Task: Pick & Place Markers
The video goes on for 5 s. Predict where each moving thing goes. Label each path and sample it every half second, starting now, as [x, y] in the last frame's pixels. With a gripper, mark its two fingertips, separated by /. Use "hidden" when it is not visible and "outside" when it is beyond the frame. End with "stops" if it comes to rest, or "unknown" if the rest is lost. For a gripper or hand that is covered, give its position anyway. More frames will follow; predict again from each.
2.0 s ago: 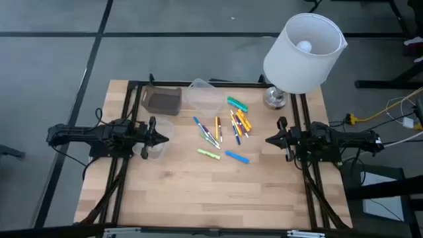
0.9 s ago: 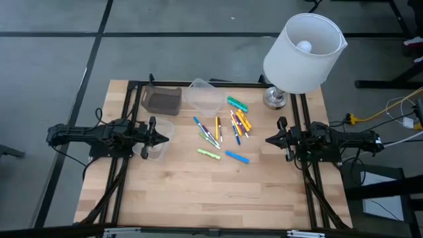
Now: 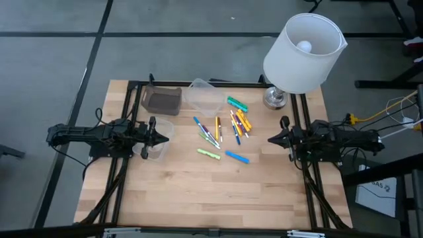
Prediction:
robot's right gripper: [266, 142]/[266, 142] [269, 141]/[269, 140] [263, 142]/[263, 141] [254, 148]/[254, 148] [252, 159]/[252, 158] [249, 163]/[249, 163] [244, 158]/[244, 157] [243, 153]/[243, 152] [240, 151]/[241, 146] [240, 157]/[241, 151] [237, 159]/[238, 154]

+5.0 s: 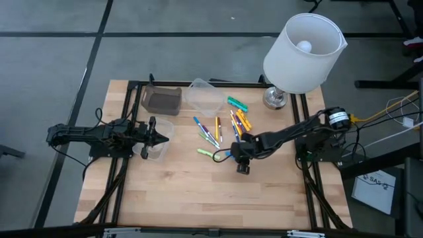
blue marker: [237, 157] [237, 157] [237, 157] [237, 157] [238, 161] [237, 159] [235, 157] [229, 154] [229, 150] [227, 149] [226, 143]
robot's right gripper: [237, 159]/[238, 154] [236, 161]/[237, 155] [236, 160]/[237, 156] [237, 161]/[238, 158] [237, 161]/[237, 159] [235, 159]/[235, 156] [230, 157]/[231, 154] [227, 155]/[227, 152] [226, 152]/[226, 149] [225, 150]/[225, 147] [224, 143]/[223, 141]

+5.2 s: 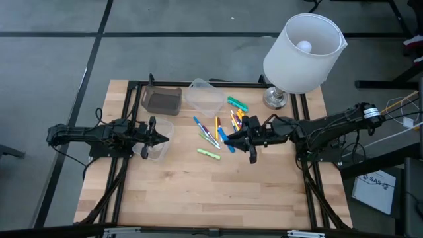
blue marker: [226, 140] [226, 131] [226, 122] [220, 113] [209, 106] [209, 101] [208, 96] [206, 93] stops
robot's right gripper: [224, 142]/[223, 139] [223, 135]/[223, 132] [222, 122]/[223, 119] [219, 114]/[220, 111] [205, 104]/[206, 101] [204, 95]/[206, 92] [205, 93]/[207, 90] [204, 92]/[206, 89] [201, 94]/[203, 90] [201, 94]/[203, 91] [206, 94]/[207, 91]

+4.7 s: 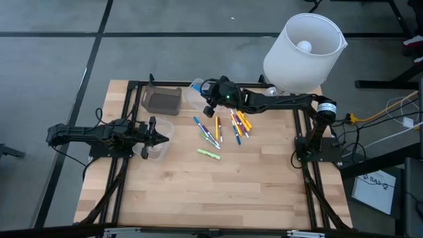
robot's right gripper: [202, 93]/[204, 91] [206, 92]/[208, 89] [205, 93]/[206, 91] [204, 95]/[206, 93] [208, 92]/[209, 90] [209, 90]/[210, 88] [208, 89]/[210, 87] [207, 90]/[210, 87] [205, 89]/[208, 85] [204, 93]/[206, 89] [206, 112]/[208, 107]

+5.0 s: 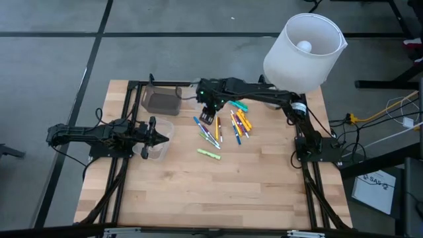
blue and white pen: [235, 132] [235, 132] [235, 132] [235, 132] [235, 132] [235, 132] [235, 132] [235, 132] [235, 133] [232, 135] [227, 138]
robot's right gripper: [206, 113]/[208, 108] [216, 113]/[218, 107] [226, 111]/[228, 105] [234, 115]/[236, 110] [237, 116]/[240, 112] [244, 120]/[247, 116] [245, 120]/[248, 116] [246, 121]/[249, 118] [248, 122]/[250, 119] [248, 122]/[250, 120] [241, 122]/[243, 121]

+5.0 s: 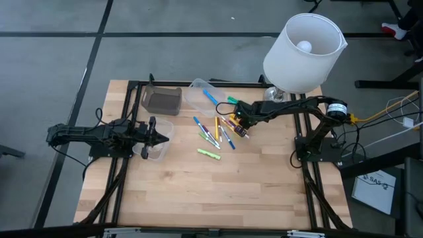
yellow marker: [239, 121] [231, 117] [224, 110] [217, 105] [215, 100] [215, 93] [212, 87] [208, 86] [207, 85] [208, 88] [209, 91]
robot's right gripper: [242, 123]/[244, 121] [231, 118]/[233, 117] [227, 113]/[228, 111] [220, 110]/[221, 108] [217, 104]/[218, 101] [219, 96]/[220, 93] [215, 91]/[216, 89] [211, 89]/[212, 87] [211, 89]/[212, 87] [211, 90]/[212, 88] [212, 93]/[213, 91]

